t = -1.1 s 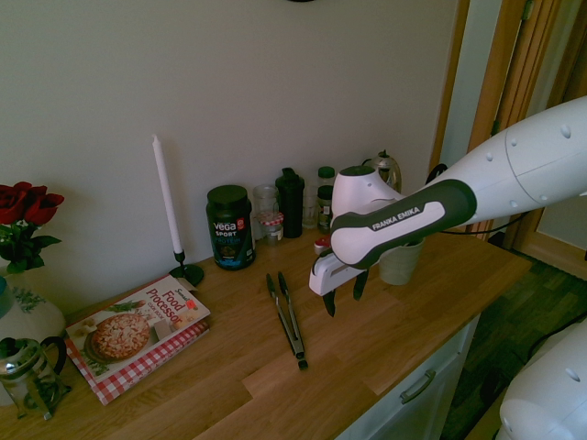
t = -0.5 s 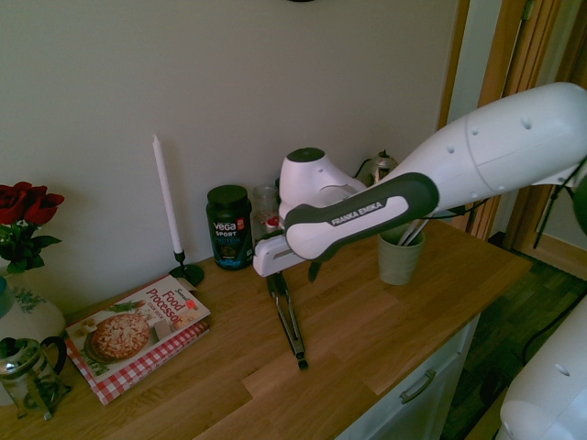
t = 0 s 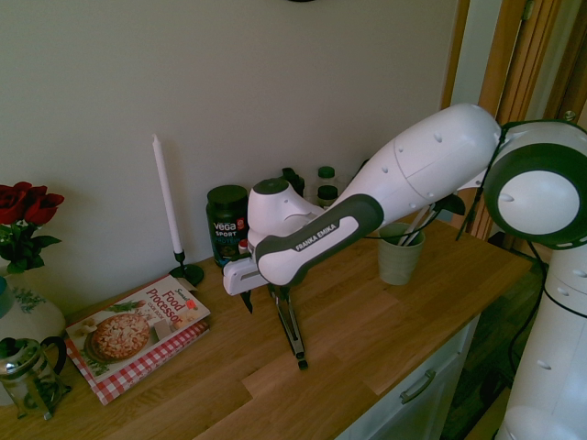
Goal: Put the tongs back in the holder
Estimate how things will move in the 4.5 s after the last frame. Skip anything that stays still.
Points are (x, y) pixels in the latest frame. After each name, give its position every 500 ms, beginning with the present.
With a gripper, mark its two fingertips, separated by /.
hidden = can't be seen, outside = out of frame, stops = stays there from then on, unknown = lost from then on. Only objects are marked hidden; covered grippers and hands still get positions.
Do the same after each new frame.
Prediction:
metal tongs with black tips: (289, 320) (289, 320) (289, 320) (290, 310) (292, 300) (328, 247) (386, 165) (402, 211) (398, 234) (397, 237)
robot gripper: (251, 313)/(287, 298) (253, 315)/(288, 300) (260, 314)/(282, 305) (267, 298)/(282, 291) (273, 282)/(282, 278) (314, 227)/(321, 224) (378, 147)/(385, 143) (395, 189)/(402, 185) (391, 215)/(399, 211) (383, 221)/(403, 212)

